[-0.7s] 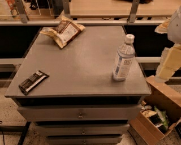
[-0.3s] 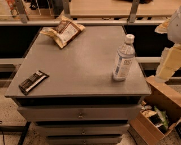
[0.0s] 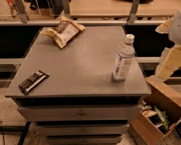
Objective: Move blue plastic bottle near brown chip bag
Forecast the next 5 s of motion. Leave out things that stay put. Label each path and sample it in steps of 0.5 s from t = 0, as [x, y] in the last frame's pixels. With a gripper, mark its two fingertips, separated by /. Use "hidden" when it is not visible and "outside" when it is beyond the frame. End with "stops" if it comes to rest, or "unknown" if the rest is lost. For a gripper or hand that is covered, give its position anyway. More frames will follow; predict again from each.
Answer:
clear plastic bottle with blue label: [124, 59] [124, 59] [124, 59] [124, 59] [122, 60] [120, 60] [118, 60] [108, 50] [99, 39] [88, 31] [84, 23]
robot gripper with yellow fingers: [157, 80]/[156, 30] [150, 78]/[153, 31] [141, 75]/[146, 34] [131, 72]/[138, 38] [125, 69]/[131, 42] [120, 68]/[126, 47] [115, 66]/[120, 51] [105, 56]/[109, 41] [95, 47]/[99, 32] [84, 37]/[87, 24] [80, 28]/[83, 17]

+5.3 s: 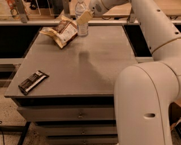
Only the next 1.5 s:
clear plastic bottle with blue label: [82, 18] [82, 20] [83, 25] [83, 29]
robot gripper with yellow fingers: [77, 22]/[80, 12] [76, 25]/[80, 14] [77, 30]/[81, 19] [77, 33]/[81, 23]

